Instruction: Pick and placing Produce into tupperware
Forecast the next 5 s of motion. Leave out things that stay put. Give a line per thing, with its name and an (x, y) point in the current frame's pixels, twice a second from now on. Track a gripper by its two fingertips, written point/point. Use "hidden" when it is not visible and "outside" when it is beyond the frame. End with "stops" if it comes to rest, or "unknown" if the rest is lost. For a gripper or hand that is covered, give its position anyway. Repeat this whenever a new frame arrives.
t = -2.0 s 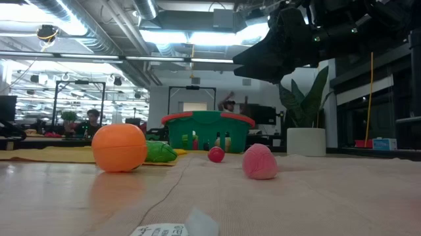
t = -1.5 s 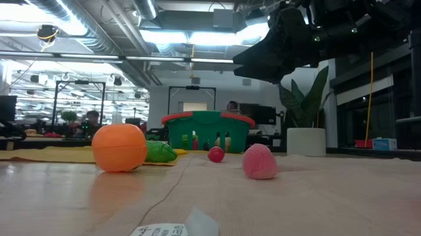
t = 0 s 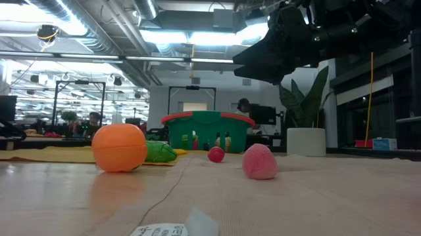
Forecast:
yellow toy pear: hidden hidden hidden hidden hidden hidden (53, 26) (83, 39) (112, 56) (134, 63) (158, 67)
robot's left gripper: outside outside outside outside outside (33, 27)/(1, 9) (63, 29)/(46, 18) (93, 44)/(92, 38) (115, 62)/(121, 60) (139, 62)/(147, 59) (169, 66)/(176, 63)
robot's right gripper: (233, 60)/(234, 73) (233, 60)/(234, 73) (233, 60)/(234, 73) (233, 60)/(234, 73) (233, 61)/(234, 73) (233, 61)/(234, 73) (237, 55)/(236, 69) (245, 53)/(241, 66) (242, 59)/(242, 71) (242, 60)/(242, 70) (242, 66)/(243, 75)

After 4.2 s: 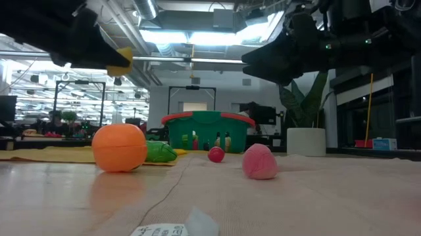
yellow toy pear: (119, 62) (144, 65) (168, 69) (188, 78) (199, 86) (201, 90) (200, 94) hidden hidden (220, 140) (220, 140)
robot's left gripper: (120, 67)/(128, 65) (156, 61)/(163, 58) (175, 69)/(181, 65) (187, 86)/(192, 83) (202, 87)/(207, 85) (201, 94)/(204, 93) (197, 95)/(199, 93) (204, 119)/(206, 118) (204, 128)/(206, 128) (206, 110)/(208, 109) (187, 79)/(186, 73)
robot's right gripper: (242, 59)/(242, 71) (242, 61)/(242, 72) (241, 70)/(244, 78) (239, 79)/(243, 86) (239, 78)/(242, 86) (244, 83)/(242, 93) (244, 84)/(242, 93) (244, 86)/(242, 94) (245, 89)/(243, 97) stops

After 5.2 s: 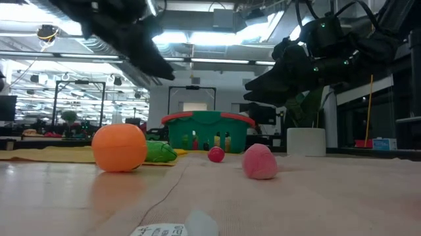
robot's left gripper: (174, 78)/(171, 72) (160, 81)/(147, 70) (158, 79)/(144, 66) (155, 76)/(141, 69) (155, 119)/(138, 121) (153, 136)/(134, 140) (151, 143)/(134, 151) (146, 146)/(131, 152) (140, 152)/(125, 158) (139, 152)/(130, 156) (143, 147)/(136, 149)

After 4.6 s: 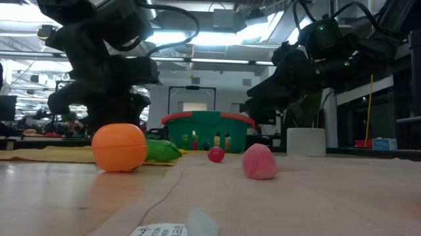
long green toy vegetable: (151, 151) (154, 143) (153, 134) (163, 95) (177, 58) (181, 54) (181, 56) (183, 67) (192, 75) (201, 85) (199, 88)
robot's left gripper: (139, 152)/(132, 154) (145, 144)/(138, 145) (141, 133)/(135, 135) (149, 90)/(146, 90) (171, 63)/(169, 61) (175, 61)/(174, 58) (175, 62)/(175, 59) (176, 69)/(177, 67) (187, 83)/(189, 81) (196, 89)/(197, 88) (192, 91)/(192, 90)

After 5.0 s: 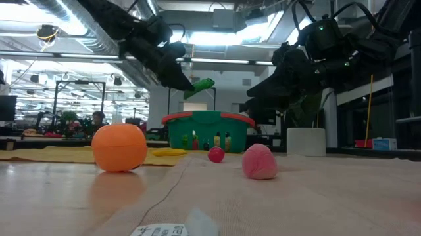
long green toy vegetable: (199, 88) (202, 97) (205, 105) hidden hidden hidden hidden hidden hidden hidden hidden
robot's left gripper: (192, 91)/(192, 90) (190, 95)/(191, 93) (197, 113)/(198, 112) (199, 128)/(199, 127) (197, 126)/(198, 126) (199, 69)/(199, 66) (172, 62)/(169, 57) (152, 70)/(144, 64) (143, 68)/(131, 60) stops
robot's right gripper: (247, 94)/(245, 105) (247, 94)/(245, 105) (247, 95)/(246, 105) (248, 99)/(247, 109) (249, 100)/(248, 110) (249, 99)/(247, 109) (248, 99)/(247, 109) (249, 98)/(247, 108) (249, 99)/(247, 108) (256, 73)/(246, 88) (291, 57)/(275, 75)

